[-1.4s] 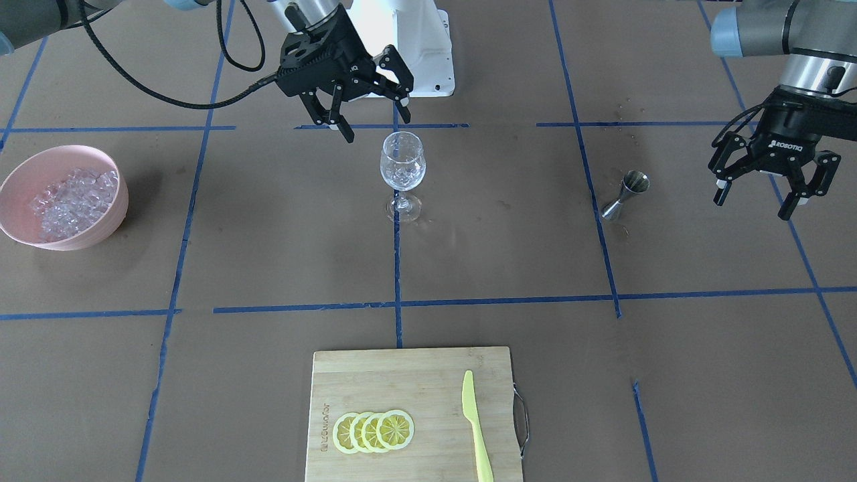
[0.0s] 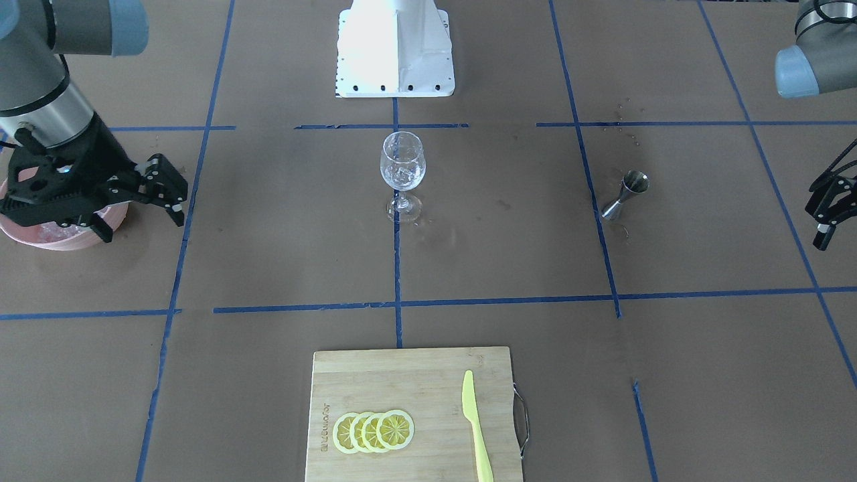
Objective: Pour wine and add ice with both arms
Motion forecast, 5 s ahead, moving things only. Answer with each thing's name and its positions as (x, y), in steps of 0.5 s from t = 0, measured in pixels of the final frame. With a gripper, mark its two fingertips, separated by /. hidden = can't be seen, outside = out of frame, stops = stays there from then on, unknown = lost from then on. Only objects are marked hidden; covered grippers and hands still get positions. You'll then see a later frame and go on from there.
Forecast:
robot's left gripper: outside/(820, 247) outside/(841, 254) outside/(838, 246) outside outside outside stops
robot's right gripper: (181, 221)/(116, 236) (61, 249)/outside outside outside outside outside outside outside stops

